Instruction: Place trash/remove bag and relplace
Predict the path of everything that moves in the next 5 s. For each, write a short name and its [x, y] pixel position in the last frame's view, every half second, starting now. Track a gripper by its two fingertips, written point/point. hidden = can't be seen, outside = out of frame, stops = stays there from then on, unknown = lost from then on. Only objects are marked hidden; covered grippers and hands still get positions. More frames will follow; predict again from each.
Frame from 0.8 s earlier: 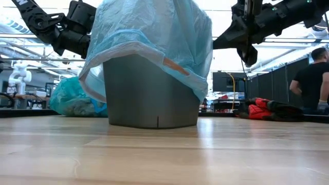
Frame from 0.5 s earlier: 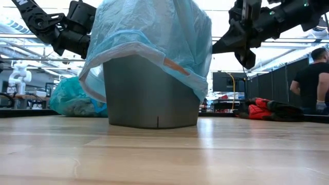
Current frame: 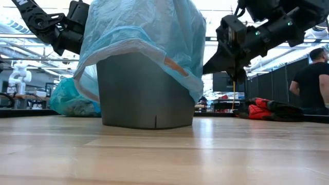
gray trash bin: [147, 63] [147, 63] [145, 63] [143, 63] [141, 62] [145, 61] [177, 61] [171, 62] stops
light blue translucent trash bag: [143, 35] [142, 36] [141, 36] [139, 35] [138, 34] [140, 32] [183, 34] [174, 35] stops
robot's left gripper: [140, 62]/[140, 62] [140, 55]/[140, 55] [139, 53]/[139, 53] [137, 57]/[137, 57] [136, 57]/[136, 57] [111, 32]/[111, 32] [138, 35]/[138, 35] [130, 47]/[130, 47] [124, 45]/[124, 45] [101, 52]/[101, 52] [84, 42]/[84, 42]
robot's right gripper: [201, 71]/[201, 71] [208, 60]/[208, 60] [208, 38]/[208, 38] [198, 63]/[198, 63] [203, 62]/[203, 62] [228, 15]/[228, 15] [214, 34]/[214, 34] [222, 33]/[222, 33] [229, 29]/[229, 29] [223, 41]/[223, 41] [239, 37]/[239, 37]

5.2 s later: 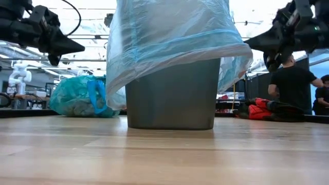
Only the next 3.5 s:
robot's left gripper: [84, 43]/[84, 43] [88, 44]/[88, 44] [88, 42]/[88, 42] [88, 51]/[88, 51] stops
robot's right gripper: [242, 45]/[242, 45] [242, 52]/[242, 52] [248, 20]/[248, 20] [250, 42]/[250, 42] stops

